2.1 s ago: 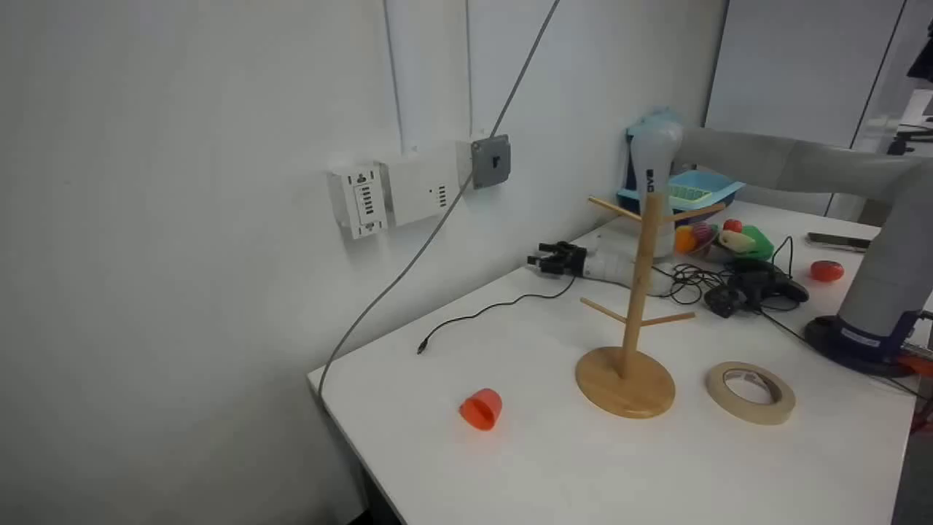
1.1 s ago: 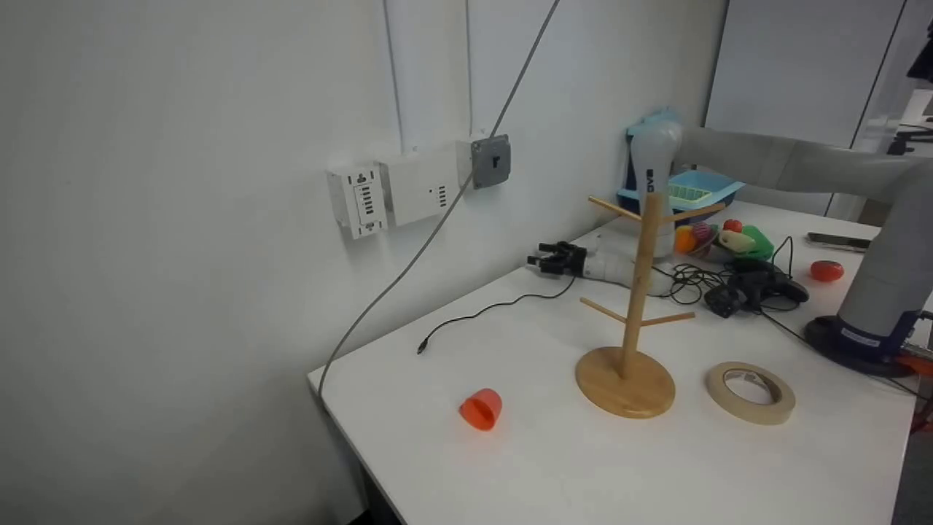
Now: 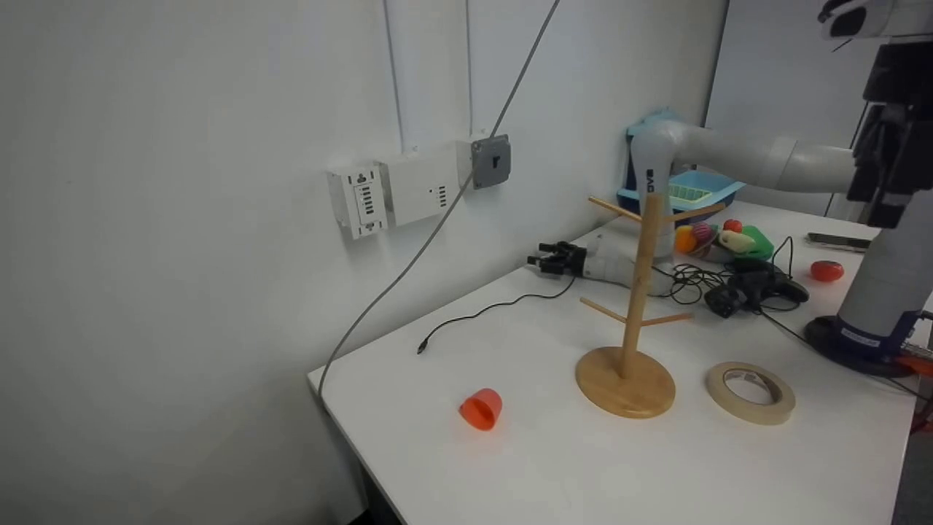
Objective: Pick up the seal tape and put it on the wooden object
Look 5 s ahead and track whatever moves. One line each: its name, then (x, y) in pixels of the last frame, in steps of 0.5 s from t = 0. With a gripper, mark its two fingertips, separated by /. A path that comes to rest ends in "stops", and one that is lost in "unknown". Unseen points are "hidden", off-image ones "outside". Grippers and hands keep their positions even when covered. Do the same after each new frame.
gripper: (861, 198)/(880, 223) (884, 247)/(904, 280) (889, 267)/(910, 303) (897, 271)/(917, 307) (900, 273)/(911, 309) (897, 271)/(906, 307) (881, 262)/(880, 296) (854, 263)/(842, 293) (846, 278)/(838, 310) (829, 304)/(822, 339) (831, 331)/(826, 369)

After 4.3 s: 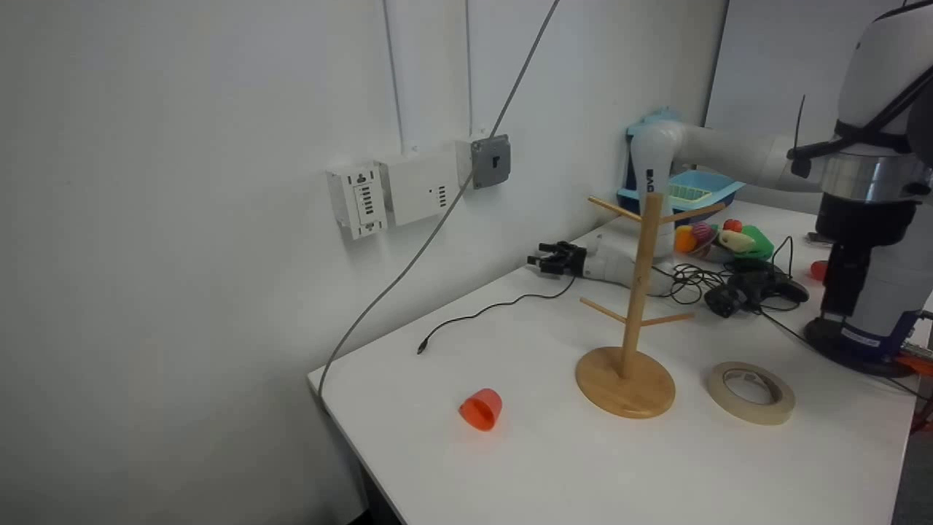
gripper: (837, 295)/(830, 330) (830, 309)/(823, 344) (828, 347)/(823, 386) (826, 351)/(822, 391) (815, 362)/(808, 402) (807, 367)/(798, 406) (805, 384)/(797, 426) (783, 387)/(775, 427) (767, 390)/(757, 429) (749, 397)/(737, 430) (739, 405)/(733, 417)

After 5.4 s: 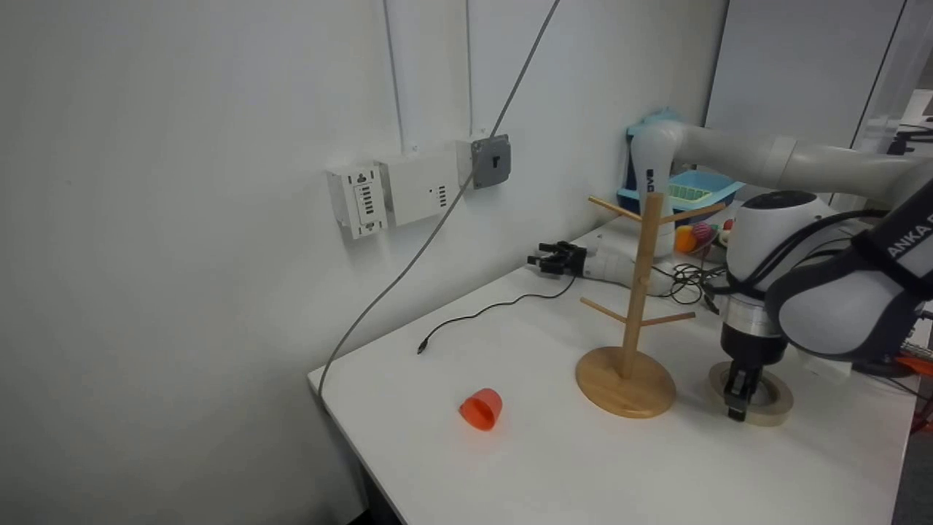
beige tape roll: (749, 394) (780, 391) (800, 370) (809, 349) (818, 328) (824, 312) (808, 310) (792, 306) (778, 306) (766, 307) (764, 305)
gripper: (742, 406)/(738, 415) (777, 405)/(776, 416) (800, 385)/(802, 397) (817, 360)/(821, 372) (829, 329)/(835, 340) (836, 325)/(842, 337) (822, 324)/(828, 336) (799, 319)/(804, 330) (781, 328)/(787, 339) (769, 321)/(774, 332) (767, 320)/(771, 330)

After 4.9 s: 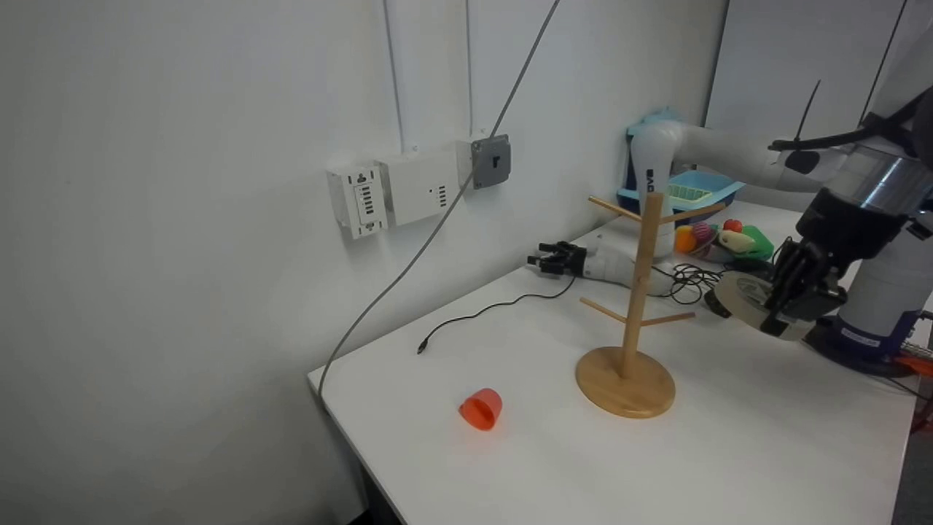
beige tape roll: (764, 305) (765, 307) (765, 309) (755, 300) (747, 307) (742, 339) (737, 371) (736, 388) (725, 379) (721, 361) (730, 342)
gripper: (767, 320)/(771, 330) (767, 321)/(771, 331) (768, 325)/(771, 335) (762, 321)/(766, 331) (750, 312)/(752, 322) (750, 317)/(752, 328) (750, 392)/(751, 403) (734, 407)/(736, 418) (734, 399)/(737, 410) (718, 376)/(722, 387) (736, 364)/(741, 376)

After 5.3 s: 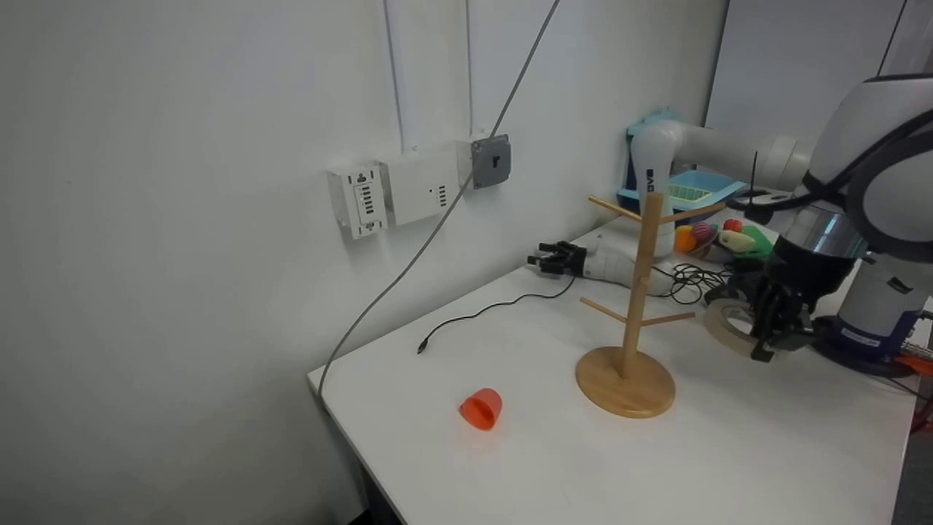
beige tape roll: (748, 330) (762, 304) (753, 307) (735, 334) (716, 369) (735, 362) (728, 331) (718, 316) (705, 320) (680, 335) (647, 334)
gripper: (755, 346)/(761, 357) (770, 317)/(776, 328) (762, 313)/(767, 322) (735, 364)/(738, 374) (721, 389)/(723, 400) (747, 382)/(751, 393) (731, 337)/(734, 347) (722, 332)/(724, 342) (708, 334)/(709, 344) (697, 348)/(700, 365) (704, 344)/(711, 382)

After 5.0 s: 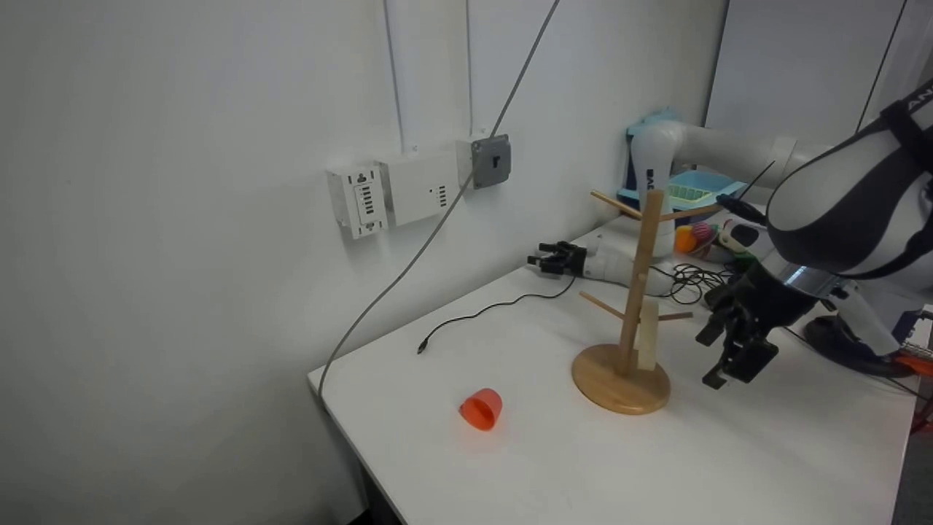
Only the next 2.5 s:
gripper: (704, 344)/(711, 382) (726, 346)/(739, 386) (735, 331)/(753, 373) (733, 323)/(752, 366) stops

